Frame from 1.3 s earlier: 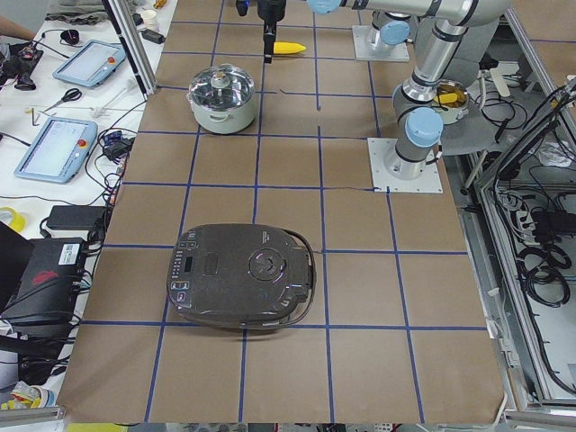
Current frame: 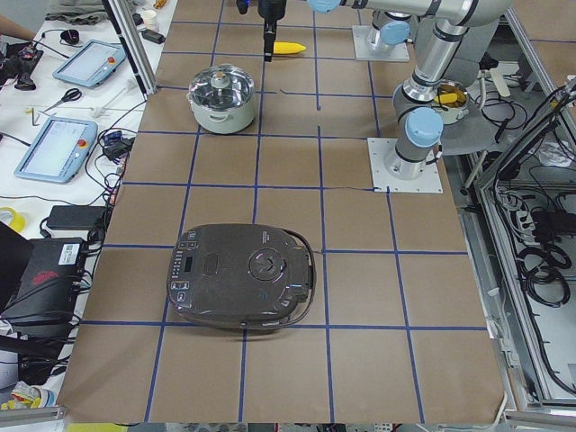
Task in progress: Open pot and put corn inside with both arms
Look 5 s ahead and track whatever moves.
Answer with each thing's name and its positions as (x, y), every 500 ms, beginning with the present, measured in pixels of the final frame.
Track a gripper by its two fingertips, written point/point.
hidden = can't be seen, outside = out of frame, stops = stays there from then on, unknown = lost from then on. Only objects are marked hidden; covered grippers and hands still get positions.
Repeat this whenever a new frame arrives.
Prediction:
glass pot lid: (221, 85) (221, 85) (221, 85) (221, 85) (221, 85) (221, 85) (221, 85) (221, 85) (217, 86) (211, 87) (215, 117)
yellow corn cob: (285, 48) (285, 48) (285, 48) (285, 48) (285, 48) (285, 48) (285, 48) (285, 48) (285, 48) (285, 48) (276, 41)
left gripper: (268, 61)/(268, 56) (268, 62)/(268, 56) (267, 62)/(268, 56) (253, 61)/(253, 55) (238, 65)/(239, 59) (225, 79)/(225, 73) (219, 85)/(220, 78) (219, 86)/(220, 79) (214, 86)/(215, 79) (209, 86)/(210, 79) (211, 115)/(212, 109)
right gripper: outside outside outside outside outside outside outside (287, 44)/(287, 39) (286, 48)/(286, 42) (284, 51)/(284, 45) (274, 46)/(274, 39)

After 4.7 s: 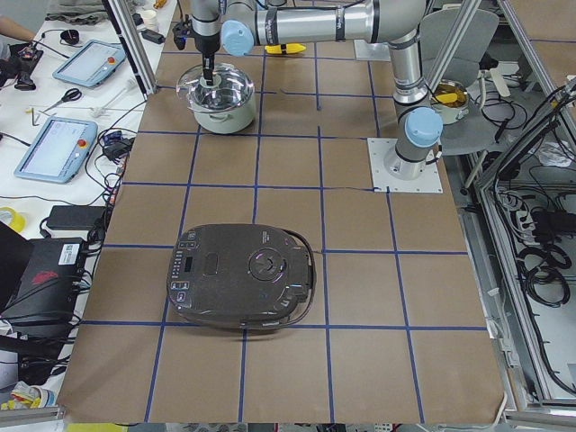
glass pot lid: (210, 87) (217, 130) (222, 168) (225, 190) (226, 189) (228, 188) stops
yellow corn cob: (285, 48) (272, 38) (255, 31) (233, 36) (225, 66) (224, 80) (222, 93) (221, 99) stops
left gripper: (208, 85)/(209, 79) (213, 129)/(214, 122) (217, 167)/(218, 159) (222, 189)/(222, 181) (223, 188)/(223, 180) (225, 187)/(225, 179) (226, 187)/(227, 178) (230, 167)/(230, 159) (235, 131)/(236, 123) (240, 94)/(241, 86) (253, 74)/(254, 68)
right gripper: (284, 52)/(284, 46) (270, 43)/(270, 36) (252, 36)/(253, 30) (230, 42)/(231, 35) (221, 71)/(222, 64) (223, 72)/(223, 65) (224, 73)/(224, 66) outside outside outside outside

